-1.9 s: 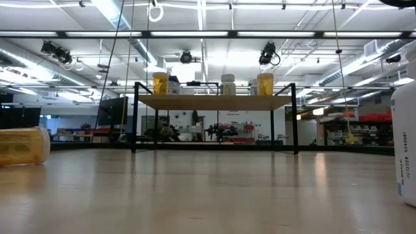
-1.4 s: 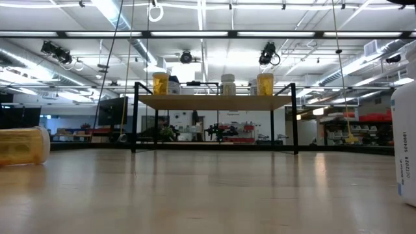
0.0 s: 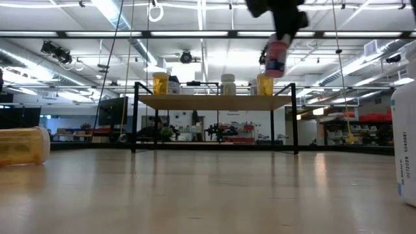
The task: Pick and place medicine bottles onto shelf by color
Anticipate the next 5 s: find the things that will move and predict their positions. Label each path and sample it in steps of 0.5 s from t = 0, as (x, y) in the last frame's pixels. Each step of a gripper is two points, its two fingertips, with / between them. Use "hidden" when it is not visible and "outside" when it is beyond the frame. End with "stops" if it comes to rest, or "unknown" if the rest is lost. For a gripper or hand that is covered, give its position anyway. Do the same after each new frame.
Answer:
pink medicine bottle with white cap: (276, 56) (263, 62) (250, 68) (237, 73) (237, 75) (237, 75) (238, 76) (240, 82) (243, 87) stops
robot's right gripper: (283, 41)/(288, 49) (239, 51)/(247, 57) (243, 64)/(250, 68) (237, 63)/(244, 67) (237, 64)/(245, 69) (237, 64)/(245, 69) (237, 64)/(245, 69) (237, 64)/(245, 69) (238, 65)/(245, 69) (244, 59)/(251, 64) (258, 1)/(268, 13)

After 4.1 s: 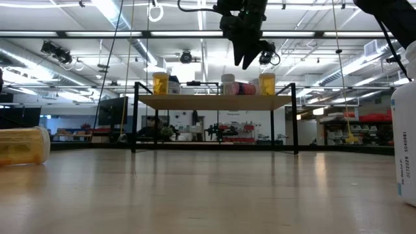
pink medicine bottle with white cap: (244, 88) (244, 88) (244, 88) (244, 88) (244, 88) (244, 88) (239, 88) (241, 29) (244, 18) (248, 7) (248, 3)
robot's left gripper: outside outside (211, 2)/outside (238, 56)/(246, 46) (242, 79)/(250, 75) (242, 90)/(250, 87) (239, 89)/(245, 86) (239, 34)/(244, 27) (245, 14)/(250, 5) (246, 6)/outside (248, 3)/outside
robot's right gripper: (237, 65)/(244, 69) (245, 50)/(253, 56) outside/(274, 0) outside outside outside outside outside outside/(268, 6) outside/(263, 9) outside/(257, 5)

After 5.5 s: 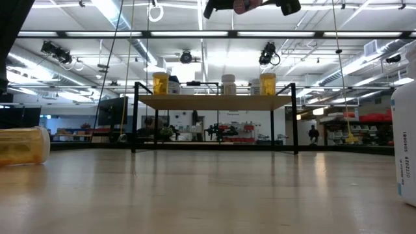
pink medicine bottle with white cap: (248, 4) (248, 3) (249, 3) (249, 1) (250, 1) (250, 1) (248, 2) (245, 6) (235, 18) (236, 56) (236, 65)
robot's left gripper: (246, 5)/outside (246, 5)/outside (247, 4)/outside (247, 4)/outside (247, 5)/outside (247, 5)/outside (244, 7)/outside (239, 16)/(247, 4) (224, 31)/(234, 17) (190, 39)/(199, 27) (182, 39)/(191, 27)
robot's right gripper: outside/(261, 4) outside/(261, 8) outside/(258, 8) outside/(256, 3) outside/(259, 4) outside/(259, 3) outside outside/(253, 3) (239, 3)/(245, 15) (235, 43)/(242, 50) (238, 59)/(245, 63)

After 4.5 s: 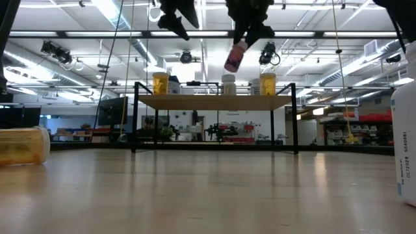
pink medicine bottle with white cap: (236, 56) (236, 65) (237, 73) (237, 82) stops
robot's left gripper: (190, 39)/(199, 27) (182, 39)/(191, 27) (169, 32)/(177, 21) (156, 20)/(166, 8) (155, 21)/(164, 9) (155, 21)/(164, 9) (156, 19)/(165, 7) (159, 13)/outside outside outside outside
robot's right gripper: (235, 43)/(242, 50) (238, 59)/(245, 63) (241, 67)/(246, 70) (234, 73)/(239, 75) (230, 73)/(236, 76) (229, 73)/(236, 77) (233, 66)/(241, 69) (239, 18)/(248, 30) outside outside outside

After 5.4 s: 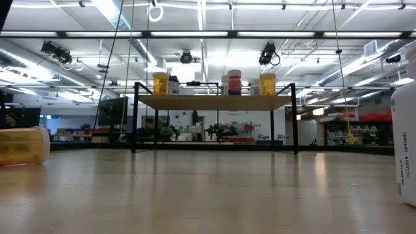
white medicine bottle with blue label: (412, 126) (412, 126) (410, 126) (409, 126) (408, 126) (408, 126) (408, 126) (386, 103) (267, 54) (239, 59) (211, 64)
robot's left gripper: outside outside outside (409, 76)/outside (413, 91)/outside outside outside (392, 70)/outside (278, 41)/(290, 27) (225, 44)/(233, 37) (205, 56)/(211, 53)

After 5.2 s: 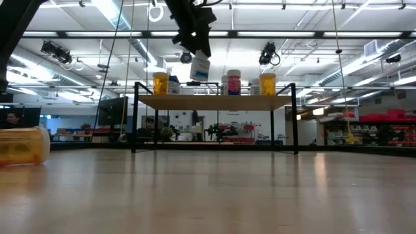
white medicine bottle with blue label: (200, 66) (201, 73) (202, 79) (202, 84) (202, 88) stops
robot's left gripper: (203, 58)/(210, 55) (205, 64)/(209, 61) (206, 71)/(207, 67) (207, 78)/(208, 75) (206, 82)/(207, 79) (205, 83)/(206, 80) (205, 83)/(206, 79) (207, 75)/(209, 71) (197, 62)/(199, 54) (187, 38)/(190, 25) (187, 19)/(192, 3)

